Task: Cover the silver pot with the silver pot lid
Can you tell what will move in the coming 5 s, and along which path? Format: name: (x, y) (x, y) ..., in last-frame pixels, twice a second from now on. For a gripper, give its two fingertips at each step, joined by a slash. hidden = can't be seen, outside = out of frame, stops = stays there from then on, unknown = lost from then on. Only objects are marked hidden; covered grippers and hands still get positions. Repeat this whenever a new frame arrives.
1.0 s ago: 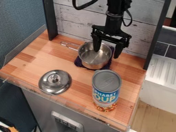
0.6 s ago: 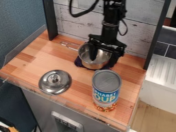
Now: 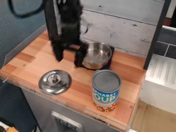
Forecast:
silver pot lid: (55, 82) (55, 82) (55, 82) (55, 81) (55, 79) (72, 65) (94, 58) (96, 54) (97, 51) (95, 52) (94, 52)
black robot gripper: (59, 61)/(78, 66) (44, 79)/(61, 85) (46, 82)/(61, 87) (49, 81)/(59, 84) (51, 79)/(57, 80) (67, 63)/(74, 65) (90, 57)/(97, 58) (92, 53)/(98, 54) (93, 49)/(100, 50) (90, 50)/(98, 51) (79, 47)/(97, 50)

